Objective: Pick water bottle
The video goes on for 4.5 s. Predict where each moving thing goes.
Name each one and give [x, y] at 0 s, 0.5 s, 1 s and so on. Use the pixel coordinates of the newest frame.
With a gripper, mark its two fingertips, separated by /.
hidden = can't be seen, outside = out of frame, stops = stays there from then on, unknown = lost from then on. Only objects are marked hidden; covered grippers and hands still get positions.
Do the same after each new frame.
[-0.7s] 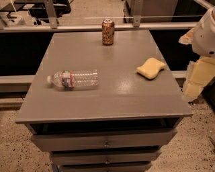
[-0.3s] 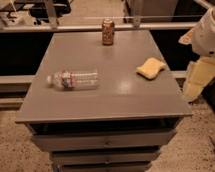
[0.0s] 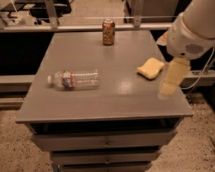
clear plastic water bottle: [74, 79] [74, 79] [74, 79] [74, 79] [74, 79] [74, 79] [73, 78] [69, 71] [65, 59] [64, 51]
robot gripper: [163, 98]/[158, 42] [118, 97]/[116, 45] [89, 98]/[90, 49] [69, 99]/[73, 54] [62, 100]/[67, 59] [61, 97]/[66, 65] [62, 88]/[64, 75] [57, 78]/[60, 66] [53, 62]/[56, 52] [51, 51]/[54, 42]

